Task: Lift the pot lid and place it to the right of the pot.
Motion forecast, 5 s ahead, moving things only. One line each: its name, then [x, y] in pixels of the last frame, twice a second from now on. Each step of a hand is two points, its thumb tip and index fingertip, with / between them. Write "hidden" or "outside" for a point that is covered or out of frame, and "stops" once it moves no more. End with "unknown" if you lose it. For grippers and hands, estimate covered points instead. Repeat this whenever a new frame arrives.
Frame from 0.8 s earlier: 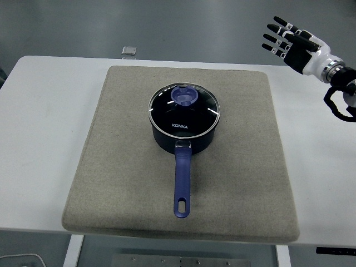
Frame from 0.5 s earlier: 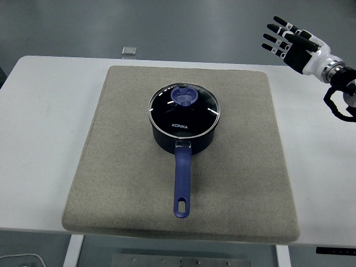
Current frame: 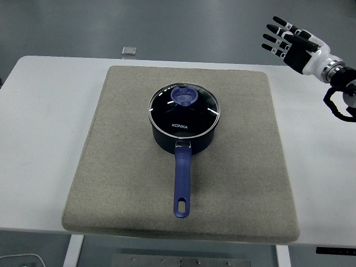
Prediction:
glass pot lid with blue knob: [184, 110] [184, 110] [184, 110] [184, 110] [184, 110] [184, 110] [184, 110] [184, 110] [185, 110] [186, 103] [196, 94]
black and white robot hand: [285, 37]/[274, 18] [286, 35]/[274, 15] [254, 33]/[250, 12] [223, 35]/[225, 11] [210, 69]/[200, 39] [199, 96]/[178, 66] [194, 107]/[167, 82] [193, 108]/[167, 85] [191, 108]/[169, 91] [192, 101]/[170, 84] [203, 90]/[181, 73]

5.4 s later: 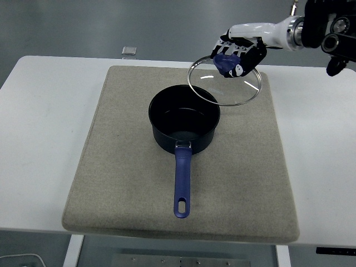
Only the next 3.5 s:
glass pot lid with blue knob: [225, 80] [258, 91] [256, 107] [256, 115] stops
black and white robot hand: [230, 74]/[211, 57] [263, 86]/[248, 69] [260, 103]/[247, 87] [260, 109]/[246, 91] [252, 98]/[238, 70] [237, 67]/[232, 39] [263, 40]/[252, 20] [273, 38]/[255, 22]

